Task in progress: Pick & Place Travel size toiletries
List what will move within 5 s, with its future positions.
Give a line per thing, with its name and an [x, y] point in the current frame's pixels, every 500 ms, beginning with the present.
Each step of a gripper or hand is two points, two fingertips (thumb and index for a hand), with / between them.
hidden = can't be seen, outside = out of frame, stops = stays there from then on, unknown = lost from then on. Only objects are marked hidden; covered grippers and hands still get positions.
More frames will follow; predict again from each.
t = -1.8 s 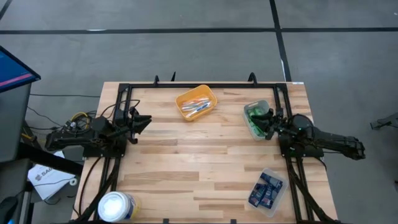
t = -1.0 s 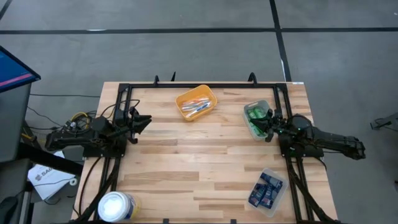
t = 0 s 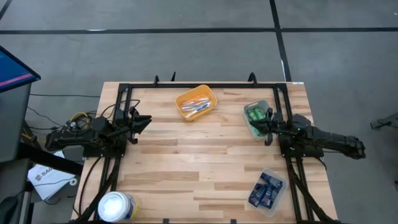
robot's right gripper: [249, 123]/[249, 123] [249, 130]/[249, 130] [247, 137]/[247, 137] stops

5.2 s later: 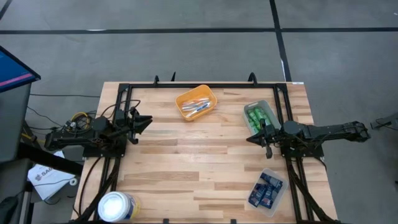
hand on the left: outside outside outside outside outside [206, 177]/[198, 164] [205, 161]/[197, 147] [168, 202]/[155, 190] outside [18, 223]/[14, 213] [21, 220]/[15, 208]
hand on the right: outside outside outside outside outside [248, 222]/[257, 210] [243, 212]/[250, 201] outside outside outside outside
robot's left gripper: [152, 117]/[152, 120] [152, 117]/[152, 120] [152, 117]/[152, 120] [152, 117]/[152, 120] [152, 117]/[152, 120] [152, 117]/[152, 120] [152, 117]/[152, 120] [152, 117]/[152, 120] [153, 121]/[152, 124] [114, 163]/[109, 165] [125, 158]/[120, 160]

